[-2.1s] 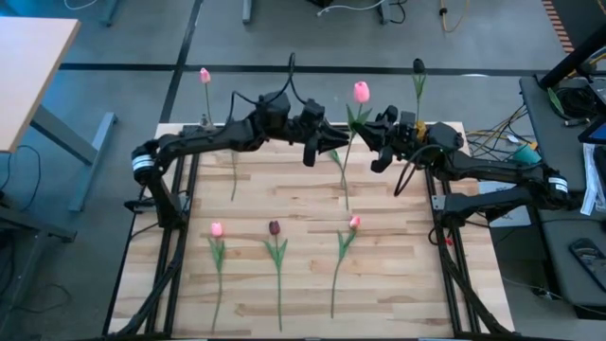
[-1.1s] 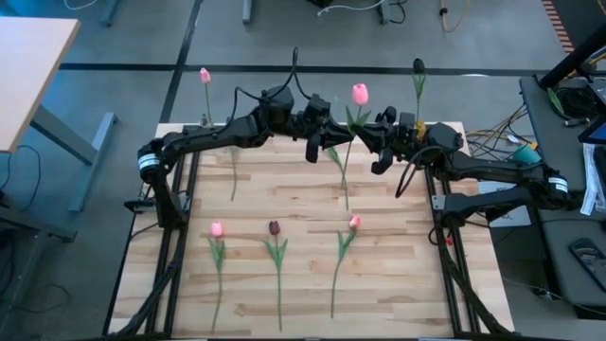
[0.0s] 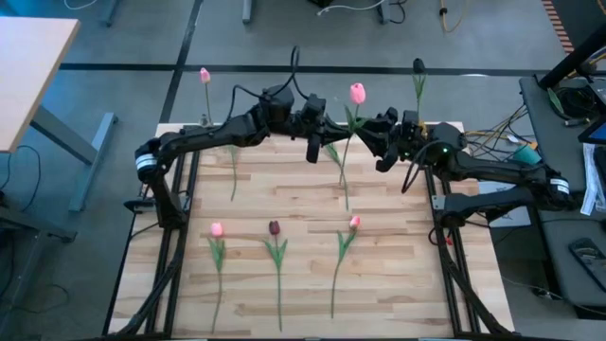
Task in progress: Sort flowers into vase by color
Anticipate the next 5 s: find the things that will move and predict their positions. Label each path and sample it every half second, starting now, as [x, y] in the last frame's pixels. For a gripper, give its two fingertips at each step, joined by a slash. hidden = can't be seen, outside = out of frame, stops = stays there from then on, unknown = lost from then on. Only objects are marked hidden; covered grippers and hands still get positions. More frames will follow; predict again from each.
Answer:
pink tulip with leaves: [350, 130] [324, 108] [239, 98] [213, 96] [188, 95] [190, 97] [192, 99] [195, 102] [199, 107] [203, 115] [199, 115]
pink tulip with bare stem: [208, 105] [208, 105] [208, 105] [208, 105] [208, 105] [208, 105] [208, 105] [208, 105] [208, 105] [207, 106] [198, 112]
robot's left gripper: [350, 134]/[350, 134] [323, 114]/[323, 114] [249, 96]/[249, 96] [194, 93]/[194, 93] [187, 89]/[187, 89] [187, 89]/[187, 89] [191, 92]/[191, 92] [196, 98]/[196, 98] [197, 101]/[197, 101] [202, 110]/[202, 110] [189, 111]/[189, 111]

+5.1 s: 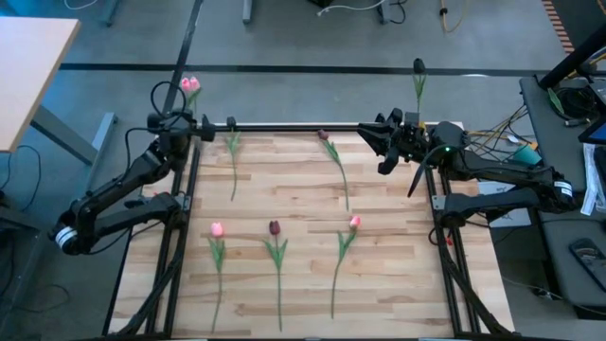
pink tulip with leaves: [198, 115] [197, 115] [203, 118] [207, 121] stops
robot's left gripper: [187, 111]/[187, 111] [188, 112]/[188, 112] [201, 118]/[201, 118] [207, 119]/[210, 120] [198, 115]/[204, 117] [201, 126]/[207, 129] [234, 160]/[235, 162] [248, 185]/[249, 186] [254, 184]/[255, 185] stops
robot's right gripper: [358, 128]/[359, 125] [358, 128]/[359, 125] [358, 128]/[359, 125] [358, 128]/[359, 125] [358, 128]/[359, 125] [358, 128]/[359, 125] [358, 129]/[359, 126] [352, 147]/[354, 144] [349, 171]/[350, 169] [337, 156]/[345, 151] [334, 157]/[342, 152]

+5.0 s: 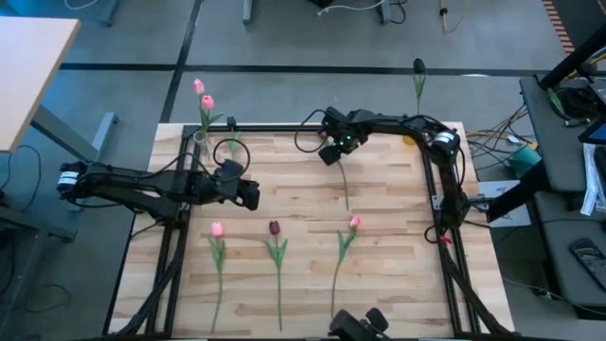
dark purple tulip: [338, 165] [341, 162] [349, 137] [409, 113] [418, 113] [435, 101] [424, 94] [405, 89] [396, 84] [400, 82] [404, 78]
robot's right gripper: [334, 157]/[342, 152] [335, 155]/[338, 153] [340, 128]/[340, 128] [420, 100]/[420, 100] [419, 96]/[419, 96] [433, 84]/[433, 84] [406, 86]/[406, 86] [377, 102]/[377, 101] [388, 76]/[388, 76] [391, 72]/[391, 72] [401, 69]/[401, 69]

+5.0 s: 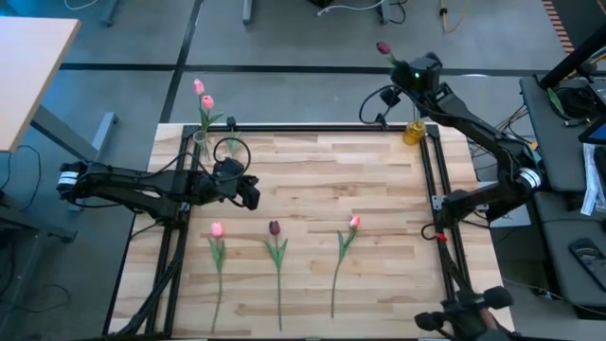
dark purple tulip: [404, 78] [419, 79] [431, 98] [438, 125] [421, 127] [447, 119] [460, 120] [458, 114] [457, 108] stops
robot's right gripper: [401, 69]/[401, 69] [421, 71]/[421, 71] [429, 88]/[429, 88] [432, 111]/[432, 111] [409, 121]/[409, 121] [435, 106]/[435, 106] [469, 108]/[469, 108] [461, 101]/[461, 101] [460, 91]/[460, 91] stops

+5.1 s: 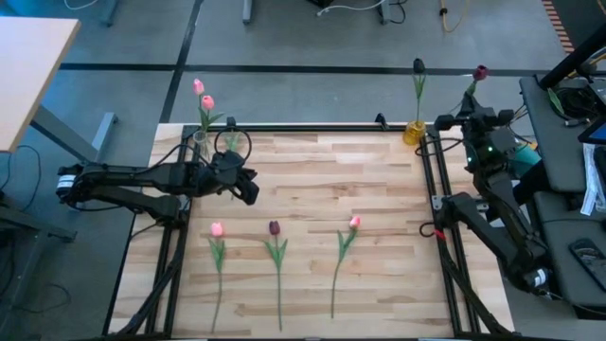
dark purple tulip: [458, 105] [457, 107] [453, 124] [431, 126] [412, 107] [398, 87] [401, 85] [404, 87] [406, 89] [407, 89] [406, 95]
robot's right gripper: [461, 92]/[461, 92] [470, 89]/[471, 89] [455, 112]/[455, 112] [427, 116]/[427, 116] [398, 105]/[398, 105] [386, 79]/[386, 79] [397, 73]/[397, 73] [399, 78]/[399, 78] [402, 81]/[402, 81] [406, 80]/[406, 80] [402, 86]/[402, 86]

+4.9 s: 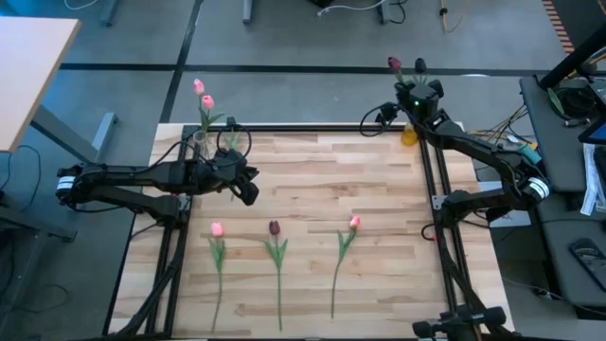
dark purple tulip: [406, 95] [403, 95] [399, 99] [397, 100] stops
yellow glass vase: [411, 134] [402, 136] stops
pink tulip with curved stem: [341, 260] [341, 260] [341, 260] [341, 260] [341, 260] [341, 260] [341, 260] [341, 260] [341, 260] [333, 239] [312, 187]
robot's left gripper: [257, 170]/[258, 172] [257, 170]/[258, 172] [257, 170]/[258, 172] [257, 171]/[258, 172] [261, 174]/[262, 176] [259, 188]/[260, 189] [264, 201]/[264, 201] [259, 201]/[259, 201] [259, 203]/[259, 203] [260, 202]/[260, 202] [271, 193]/[271, 193]
robot's right gripper: [404, 86]/[404, 86] [402, 82]/[402, 82] [398, 92]/[404, 90] [398, 100]/[409, 96] [393, 100]/[403, 95] [380, 119]/[380, 119] [364, 192]/[364, 192] [347, 239]/[355, 239] [334, 250]/[344, 251] [337, 243]/[337, 243] [309, 182]/[309, 182]

